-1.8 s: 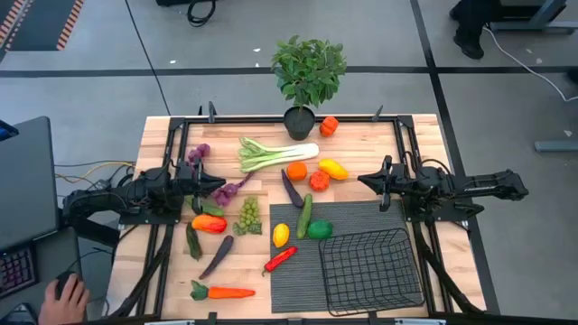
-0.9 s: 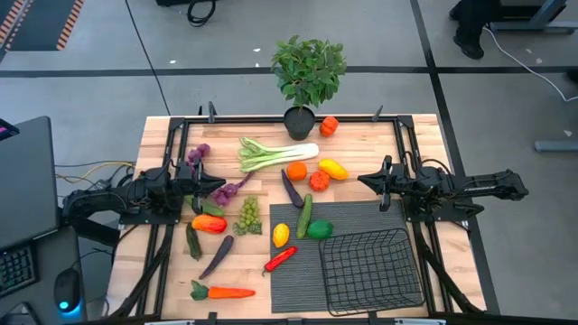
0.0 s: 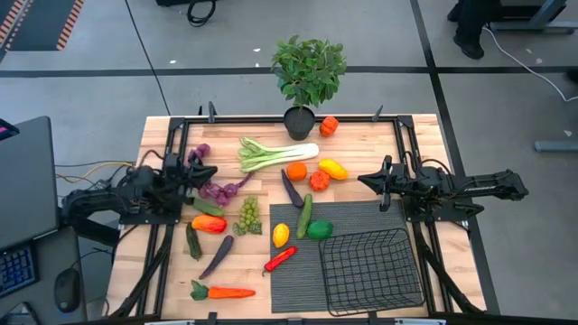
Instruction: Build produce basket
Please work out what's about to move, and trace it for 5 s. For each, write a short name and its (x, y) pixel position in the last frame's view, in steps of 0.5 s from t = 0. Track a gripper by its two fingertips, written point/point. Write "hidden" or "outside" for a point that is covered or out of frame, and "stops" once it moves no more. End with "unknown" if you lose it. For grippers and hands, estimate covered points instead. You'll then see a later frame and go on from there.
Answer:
robot's left gripper: (218, 168)/(218, 169) (232, 157)/(232, 159) (268, 143)/(268, 144) (287, 141)/(287, 142) (276, 145)/(277, 149) (257, 157)/(262, 171) (255, 153)/(262, 165) (251, 143)/(263, 153) (247, 135)/(261, 142) (247, 136)/(261, 142) (245, 139)/(259, 146)
robot's right gripper: (358, 177)/(358, 176) (358, 177)/(358, 176) (358, 175)/(358, 174) (362, 172)/(362, 172) (346, 154)/(346, 154) (326, 153)/(326, 153) (328, 169)/(329, 168) (371, 173)/(388, 165) (382, 185)/(401, 174) (383, 184)/(402, 174) (389, 191)/(404, 178)

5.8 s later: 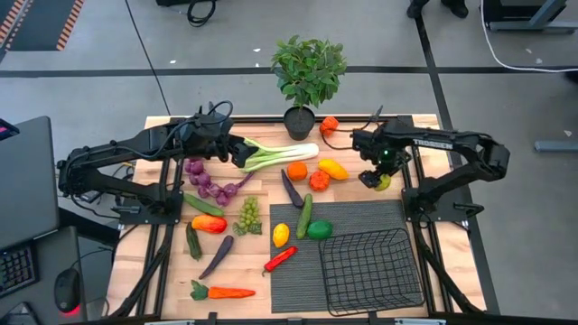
green apple: (381, 181) (374, 195) (387, 235) (380, 261) (380, 272) (385, 279) stops
yellow lemon: (281, 235) (281, 235) (281, 235) (281, 235) (281, 235) (281, 235) (281, 235) (281, 235) (282, 232) (287, 226) (304, 223)
robot's left gripper: (245, 139)/(259, 148) (245, 140)/(259, 148) (251, 156)/(262, 167) (262, 180)/(274, 193) (265, 200)/(280, 210) (266, 218)/(283, 226) (268, 229)/(284, 239) (273, 231)/(288, 241) (276, 234)/(287, 240) (281, 227)/(291, 231) (302, 221)/(305, 230)
robot's right gripper: (376, 186)/(389, 178) (368, 195)/(382, 188) (382, 243)/(400, 238) (386, 258)/(407, 245) (374, 238)/(393, 221) (355, 225)/(372, 208) (353, 221)/(371, 206) (349, 217)/(368, 204) (350, 218)/(368, 204) (364, 222)/(380, 207) (369, 212)/(384, 197)

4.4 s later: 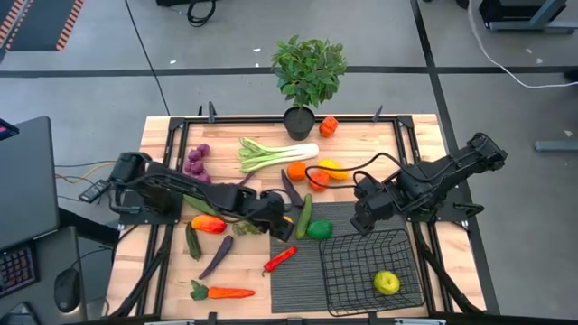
yellow lemon: (284, 227) (301, 223) (317, 230) (335, 258) (346, 266) (357, 274) stops
green cucumber: (304, 217) (304, 217) (304, 217) (304, 217) (304, 217) (304, 217) (304, 217) (305, 217) (313, 212) (323, 207) (348, 216)
dark green lime: (320, 229) (320, 229) (320, 229) (320, 229) (320, 229) (320, 229) (320, 229) (320, 229) (327, 231) (336, 233) (338, 233)
robot's left gripper: (280, 228)/(290, 233) (298, 220)/(303, 229) (321, 218)/(322, 235) (343, 225)/(345, 245) (301, 190)/(304, 210) (267, 187)/(270, 204) (244, 180)/(248, 195) (243, 163)/(250, 176) (249, 142)/(255, 153) (250, 146)/(259, 154) (268, 209)/(272, 222)
robot's right gripper: (361, 223)/(377, 208) (369, 219)/(383, 203) (367, 187)/(383, 175) (368, 188)/(384, 177) (351, 204)/(368, 193) (316, 207)/(334, 199) (306, 218)/(322, 210) (301, 218)/(318, 212) (306, 218)/(315, 214) (313, 205)/(317, 201) (341, 215)/(344, 211)

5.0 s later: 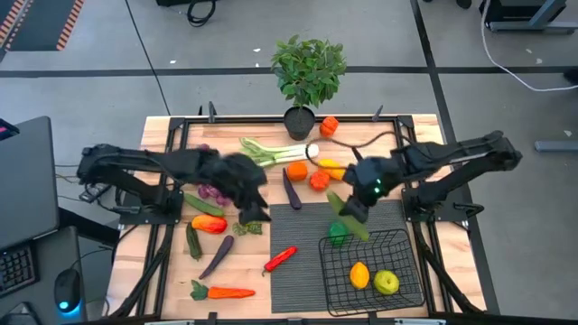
green cucumber: (348, 216) (373, 252) (368, 264) stops
red chili pepper: (280, 259) (280, 259) (280, 259) (280, 259) (279, 260) (279, 261) (279, 261) (281, 261) (286, 264) (320, 247) (345, 249)
robot's left gripper: (268, 209)/(272, 222) (269, 236)/(272, 251) (273, 242)/(276, 258) (279, 250)/(282, 266) (277, 255)/(281, 270) (288, 252)/(289, 255) (282, 254)/(285, 264) (277, 251)/(281, 266) (285, 263)/(287, 267) (317, 244)/(319, 251) (342, 238)/(345, 250)
robot's right gripper: (341, 215)/(344, 211) (365, 252)/(367, 244) (370, 273)/(381, 255) (352, 253)/(363, 235) (341, 230)/(353, 215) (343, 209)/(358, 196) (344, 209)/(358, 197) (346, 214)/(360, 200) (349, 215)/(361, 200) (362, 198)/(375, 186) (377, 188)/(391, 179)

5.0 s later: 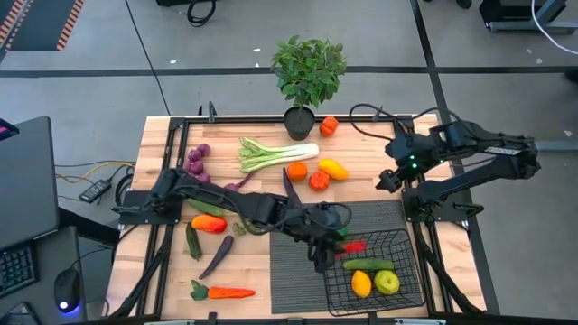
robot's left gripper: (342, 238)/(345, 250) (331, 236)/(335, 251) (319, 223)/(322, 235) (297, 197)/(300, 206) (292, 195)/(295, 203) (289, 199)/(292, 206) stops
robot's right gripper: (377, 188)/(391, 179) (384, 216)/(392, 200) (385, 248)/(385, 227) (377, 248)/(378, 227) (379, 241)/(380, 231) (381, 239)/(382, 234) (384, 238)/(385, 235) (386, 239)/(386, 238) (386, 238)/(385, 237) stops

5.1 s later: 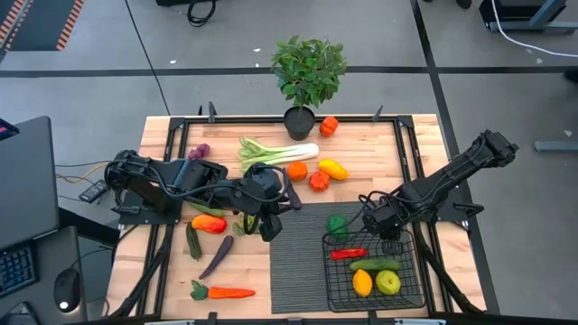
dark green lime: (338, 227) (338, 227) (338, 227) (338, 227) (337, 228) (336, 230) (339, 231) (349, 225) (358, 220) (365, 222) (377, 247)
robot's left gripper: (289, 199)/(292, 206) (289, 199)/(292, 206) (289, 196)/(292, 204) (287, 199)/(290, 207) (281, 205)/(283, 212) (281, 206)/(283, 214) (280, 203)/(283, 211) (280, 199)/(284, 206) (280, 197)/(284, 203) (284, 193)/(287, 200) (284, 227)/(287, 234)
robot's right gripper: (384, 239)/(384, 234) (375, 239)/(375, 233) (352, 228)/(361, 218) (339, 222)/(353, 214) (331, 228)/(350, 220) (326, 226)/(346, 218) (328, 234)/(345, 223) (330, 230)/(343, 220) (349, 220)/(355, 212) (353, 215)/(361, 209) (368, 244)/(378, 238)

